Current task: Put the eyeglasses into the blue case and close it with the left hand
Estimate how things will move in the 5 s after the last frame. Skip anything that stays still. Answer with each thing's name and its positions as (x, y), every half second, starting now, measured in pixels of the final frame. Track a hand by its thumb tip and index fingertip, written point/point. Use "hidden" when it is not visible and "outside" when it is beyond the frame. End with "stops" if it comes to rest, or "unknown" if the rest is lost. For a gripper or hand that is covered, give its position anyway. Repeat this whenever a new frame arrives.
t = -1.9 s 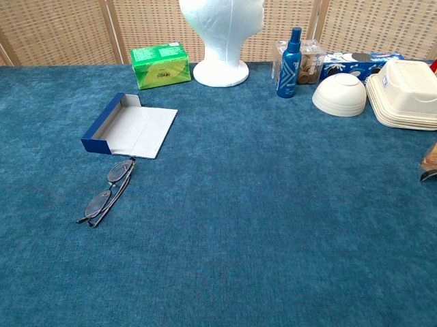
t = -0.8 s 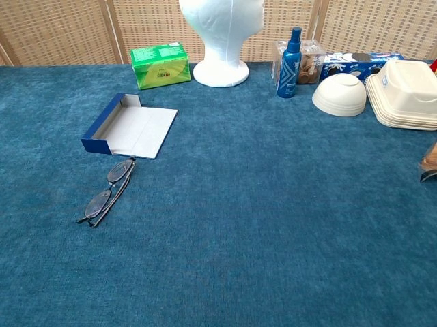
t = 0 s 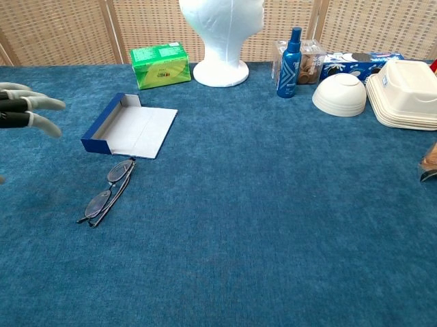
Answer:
blue eyeglasses case: (128, 127) (128, 127) (128, 127) (128, 127) (128, 127) (128, 127) (130, 128) (139, 129) (156, 139) (169, 149) (175, 159)
left robot hand: (3, 179)/(59, 134) (57, 178)/(112, 146) (83, 174)/(135, 144) (63, 132)/(90, 86) (76, 109)/(91, 79) (100, 97)/(107, 79) (119, 99)/(121, 85) (147, 94)/(147, 80) (172, 98)/(173, 82) (195, 105)/(200, 88) (212, 117)/(221, 97)

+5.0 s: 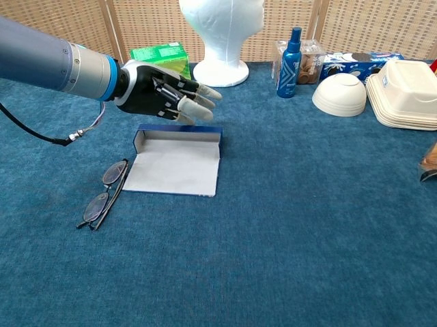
blue eyeglasses case: (175, 159) (178, 172) stops
left robot hand: (212, 117)/(221, 97) (208, 132)/(227, 109) (172, 129)/(199, 102) (119, 151)/(153, 121) (84, 185)/(123, 161) (89, 189)/(133, 167) (103, 190)/(147, 172) (111, 188)/(145, 174) (114, 188)/(135, 178) (114, 187)/(117, 179) (114, 187)/(124, 178)

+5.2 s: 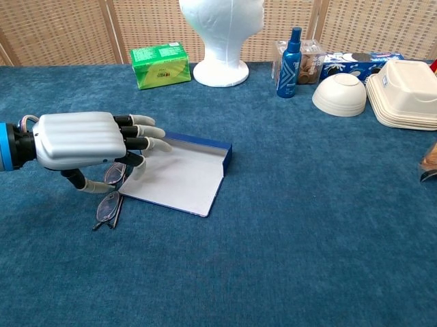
blue eyeglasses case: (178, 172) (178, 172) (178, 172) (178, 172) (178, 172) (179, 169) (186, 161) (186, 174) stops
wire-frame eyeglasses: (113, 191) (108, 193) (110, 190) (113, 186) (113, 187) (112, 185) (121, 175) (106, 195) (123, 180) (157, 177) (178, 174)
left robot hand: (114, 188)/(134, 178) (111, 189)/(113, 184) (111, 186)/(118, 179) (111, 183)/(135, 175) (113, 186)/(130, 179) (114, 183)/(115, 178) (121, 175)/(123, 167) (104, 193)/(104, 187) (118, 177)/(118, 171) (154, 174)/(152, 167) (175, 172)/(172, 166)

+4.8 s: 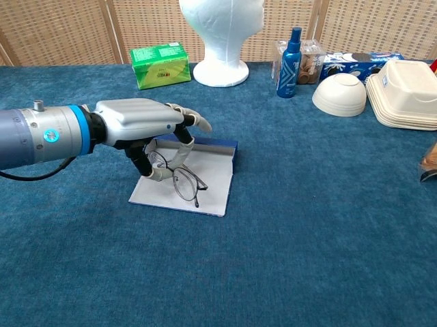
wire-frame eyeglasses: (175, 175) (182, 172) (186, 171) (186, 171) (186, 171) (186, 171) (186, 169) (186, 163) stops
left robot hand: (173, 173)/(170, 166) (178, 170)/(176, 165) (178, 168)/(201, 150) (175, 172)/(221, 123) (193, 187)/(241, 135) (204, 196)/(254, 143) (206, 191)/(252, 140) (208, 180)/(248, 128) (211, 167)/(246, 113) (189, 171)/(227, 119) (181, 175)/(220, 124)

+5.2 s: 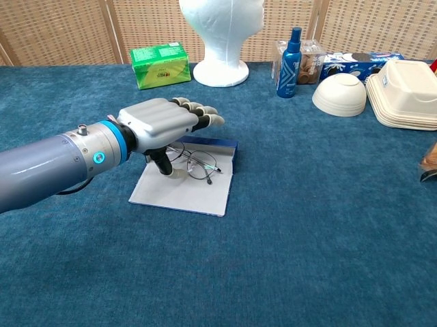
blue eyeglasses case: (186, 174) (186, 173) (186, 173) (186, 173) (186, 173) (186, 173) (180, 185) (172, 198) (169, 202) (167, 209) (160, 223)
wire-frame eyeglasses: (187, 160) (188, 158) (189, 153) (189, 153) (189, 153) (189, 153) (183, 164) (176, 175) (171, 179) (169, 185) (163, 197)
left robot hand: (185, 174)/(223, 122) (193, 168)/(227, 117) (196, 160)/(227, 110) (195, 154)/(225, 101) (186, 160)/(211, 108) (186, 182)/(213, 134) (177, 195)/(209, 144) (168, 202)/(200, 150) (165, 199)/(194, 147) (167, 220)/(202, 165) (153, 235)/(193, 175)

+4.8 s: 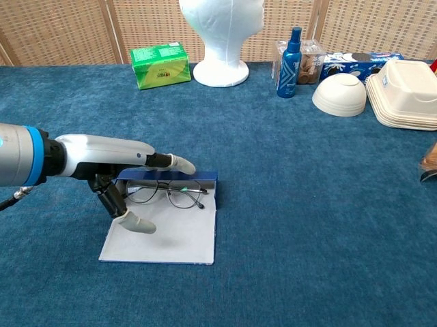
blue eyeglasses case: (162, 218) (158, 232) (154, 247) (149, 265) (143, 283) (136, 298) (131, 307) (127, 313) (122, 317) stops
wire-frame eyeglasses: (165, 193) (161, 204) (158, 217) (154, 232) (149, 247) (142, 262) (137, 270) (134, 275) (130, 279) stops
left robot hand: (155, 229)/(194, 171) (149, 244)/(192, 182) (142, 262)/(189, 195) (132, 284)/(186, 209) (121, 305)/(182, 224) (107, 322)/(175, 238) (98, 326)/(171, 246) (89, 326)/(167, 252) (85, 326)/(159, 245) (96, 276)/(150, 184) (33, 302)/(94, 194)

